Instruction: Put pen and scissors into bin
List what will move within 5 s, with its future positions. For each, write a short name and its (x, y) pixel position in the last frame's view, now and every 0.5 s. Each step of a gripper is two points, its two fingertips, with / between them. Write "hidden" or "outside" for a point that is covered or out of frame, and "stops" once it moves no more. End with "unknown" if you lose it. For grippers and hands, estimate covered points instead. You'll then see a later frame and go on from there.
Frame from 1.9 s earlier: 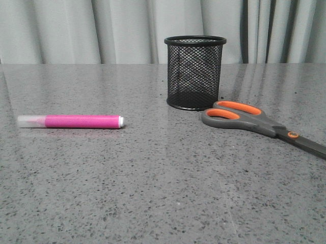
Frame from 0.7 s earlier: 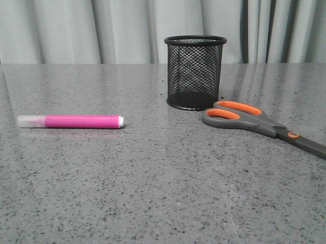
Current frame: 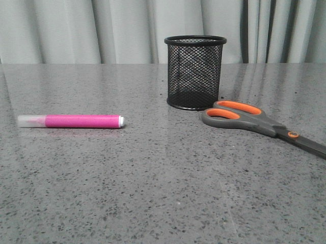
pink pen: (71, 121) (71, 121) (71, 121) (71, 121) (95, 90) (126, 50) (156, 10) (184, 31) (197, 60) stops
robot's left gripper: outside outside outside (77, 93)/(71, 109) (89, 123)/(83, 137) (99, 85)/(98, 88) outside (227, 18)/(232, 18) (216, 11)/(234, 9) outside outside
robot's right gripper: outside outside outside outside outside outside outside outside outside outside (320, 63)/outside

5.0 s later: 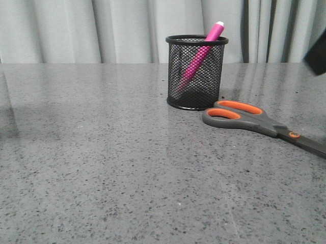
pink pen: (198, 60) (198, 60) (198, 60) (197, 60) (197, 60) (197, 60) (196, 60) (195, 61) (193, 61) stops
grey and orange scissors: (261, 126) (261, 126) (261, 126) (262, 122) (280, 61) (264, 9) (202, 15) (194, 28) (187, 32) (180, 36) (174, 40)
robot's right gripper: (320, 63)/outside (266, 125)/(286, 115) (254, 137)/(273, 126) (261, 137)/(268, 131) (284, 34)/(293, 30) outside outside (178, 20)/(191, 17) (182, 26)/(195, 22) (180, 14)/(205, 7) outside

